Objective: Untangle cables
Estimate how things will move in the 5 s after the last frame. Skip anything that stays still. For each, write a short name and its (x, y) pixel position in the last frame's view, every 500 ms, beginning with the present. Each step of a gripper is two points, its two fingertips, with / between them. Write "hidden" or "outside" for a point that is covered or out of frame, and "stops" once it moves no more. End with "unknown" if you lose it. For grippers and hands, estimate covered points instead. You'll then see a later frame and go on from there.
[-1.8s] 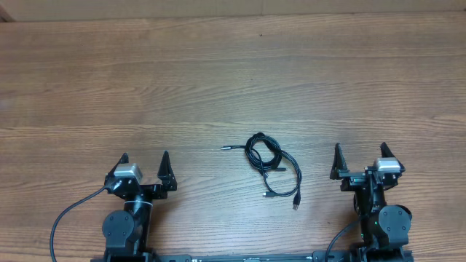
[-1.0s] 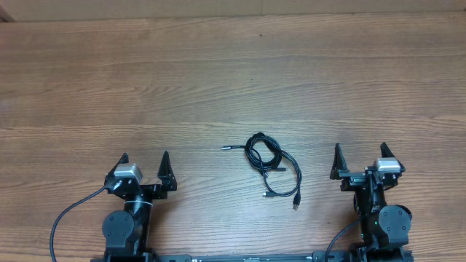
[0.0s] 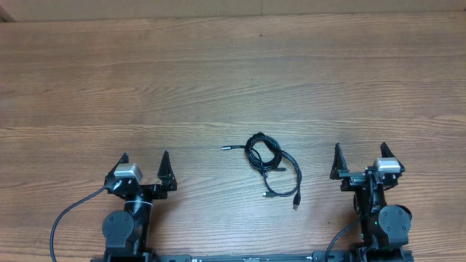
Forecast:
robot's left gripper: (128, 155)/(165, 153) (128, 155)/(165, 153) (128, 155)/(165, 153) (129, 155)/(165, 153) (127, 156)/(165, 155) (119, 148)/(161, 147) (133, 119)/(174, 122) (163, 111)/(201, 122) (206, 122)/(237, 136) (235, 124)/(258, 138) (240, 133)/(258, 143)

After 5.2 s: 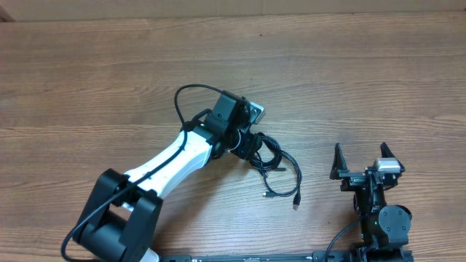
black cable with silver plug: (262, 154) (261, 157) (254, 152) (244, 142) (234, 128) (233, 125) (239, 136) (241, 138) (242, 137) (234, 129) (256, 126)
thin black USB cable: (273, 164) (270, 169) (262, 163) (251, 151) (244, 136) (246, 133) (251, 146) (251, 150) (250, 151) (245, 143) (255, 141)
robot's left gripper: (244, 137)/(260, 146) (251, 146)/(252, 146) (240, 139)/(240, 140) (225, 127)/(226, 128) (213, 120)/(214, 121) (213, 118)/(214, 118) (222, 128)/(223, 129) (229, 132)/(230, 133) (226, 128)/(227, 128) (216, 118)/(217, 118) (238, 116)/(239, 117)
robot's right gripper: (339, 145)/(380, 144) (339, 145)/(380, 144) (339, 145)/(380, 144) (339, 145)/(380, 144) (329, 148)/(368, 142) (303, 170)/(316, 158) (292, 168)/(301, 151) (274, 168)/(281, 159) (261, 179)/(261, 178) (260, 159)/(260, 159) (249, 154)/(249, 154)

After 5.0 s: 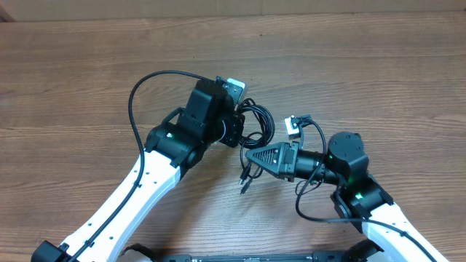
black cable with silver plug: (256, 126) (264, 135) (268, 133) (273, 120) (266, 126) (260, 133) (258, 143) (258, 153) (264, 158) (268, 162) (267, 155)
thin black USB cable: (255, 141) (260, 144) (266, 144) (272, 135) (266, 137) (261, 142) (260, 155) (261, 166) (268, 173) (273, 177) (270, 170)
robot's left gripper: (238, 116)/(239, 117) (252, 130)/(253, 131) (267, 140)/(267, 141) (273, 125)/(273, 125) (258, 117)/(259, 117) (251, 139)/(251, 139) (242, 141)/(242, 141) (247, 154)/(247, 154) (248, 156)/(248, 156) (256, 163)/(256, 163) (256, 158)/(256, 159)
robot's right gripper: (249, 154)/(249, 154) (259, 142)/(259, 142) (269, 136)/(269, 136) (270, 117)/(276, 131) (274, 130)/(286, 155) (290, 132)/(310, 144) (278, 140)/(298, 131) (273, 143)/(279, 126) (292, 129)/(297, 111) (266, 145)/(268, 131) (256, 142)/(256, 142)

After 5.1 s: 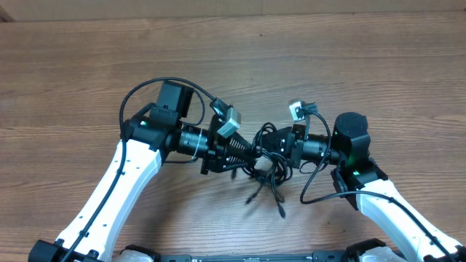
black cable with silver plug: (267, 153) (301, 137) (297, 132) (296, 132) (296, 133) (295, 134) (294, 135) (276, 124) (258, 114) (250, 106) (249, 101)
thin black USB cable: (269, 168) (297, 150) (288, 138) (288, 139) (288, 140) (287, 142) (286, 143) (284, 135) (281, 128) (276, 121) (269, 114)
robot's left gripper: (256, 152)/(256, 163) (227, 128)/(254, 131) (235, 129)/(263, 127) (257, 133)/(279, 133) (271, 137)/(289, 140) (270, 134)/(291, 135) (272, 132)/(290, 133) (279, 136)/(281, 136) (241, 110)/(241, 110) (228, 92)/(228, 92) (226, 80)/(226, 80)
robot's right gripper: (258, 137)/(258, 137) (300, 117)/(300, 117) (296, 119)/(296, 119) (296, 118)/(296, 118) (294, 119)/(294, 119) (293, 120)/(293, 120) (290, 121)/(290, 121) (286, 120)/(286, 120) (301, 131)/(301, 131) (336, 134)/(336, 134) (340, 137)/(353, 147)

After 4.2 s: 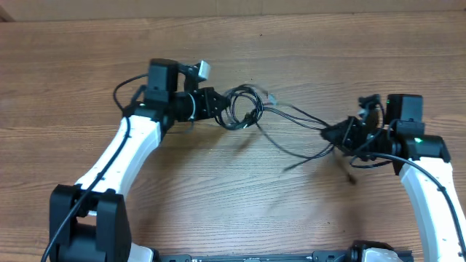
black cable with silver plug: (251, 109) (250, 104) (248, 99) (247, 93) (238, 87) (243, 92) (256, 103) (271, 95) (269, 116) (266, 124) (265, 125)
thin black USB cable: (280, 125) (273, 118) (266, 111) (258, 103) (256, 104) (260, 108) (267, 115) (274, 119) (262, 132) (265, 152) (268, 160)
robot's left gripper: (227, 101)/(227, 101) (232, 84)/(232, 84) (225, 83)/(225, 83) (233, 76)/(233, 76) (233, 68)/(233, 68) (216, 82)/(217, 82) (249, 87)/(249, 87) (268, 70)/(268, 70) (233, 67)/(233, 68) (245, 111)/(258, 107) (239, 134)/(255, 132)
robot's right gripper: (326, 134)/(326, 134) (336, 138)/(336, 138) (326, 122)/(339, 133) (268, 128)/(291, 133) (264, 143)/(265, 143) (308, 124)/(323, 134) (270, 122)/(290, 136) (276, 117)/(302, 137) (312, 126)/(339, 150) (288, 135)/(316, 152) (296, 128)/(324, 146)

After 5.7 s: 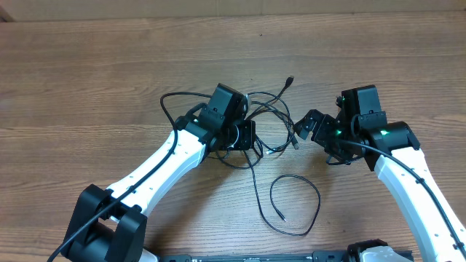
black cable with silver plug: (265, 125) (265, 125) (265, 125) (265, 125) (262, 122) (250, 114) (250, 114) (254, 116) (242, 101) (204, 93) (175, 89)
thin black USB cable: (268, 160) (268, 160) (268, 160) (268, 160) (268, 160) (268, 160) (268, 160) (269, 160) (273, 164) stops
robot's left gripper: (253, 139)/(253, 139) (239, 112)/(239, 112) (226, 124)/(253, 118) (253, 132)/(256, 131) (254, 123)/(254, 122) (242, 105)/(242, 105) (231, 103)/(232, 103) (258, 105)/(258, 105) (214, 85)/(214, 85) (145, 59)/(145, 59) (102, 47)/(102, 47)
robot's right gripper: (297, 128)/(325, 146) (297, 128)/(325, 146) (297, 128)/(325, 146) (297, 128)/(325, 146) (297, 128)/(325, 146) (298, 119)/(326, 136) (282, 114)/(305, 133) (247, 108)/(272, 123) (275, 119)/(303, 137) (305, 131)/(335, 150) (310, 132)/(339, 152)

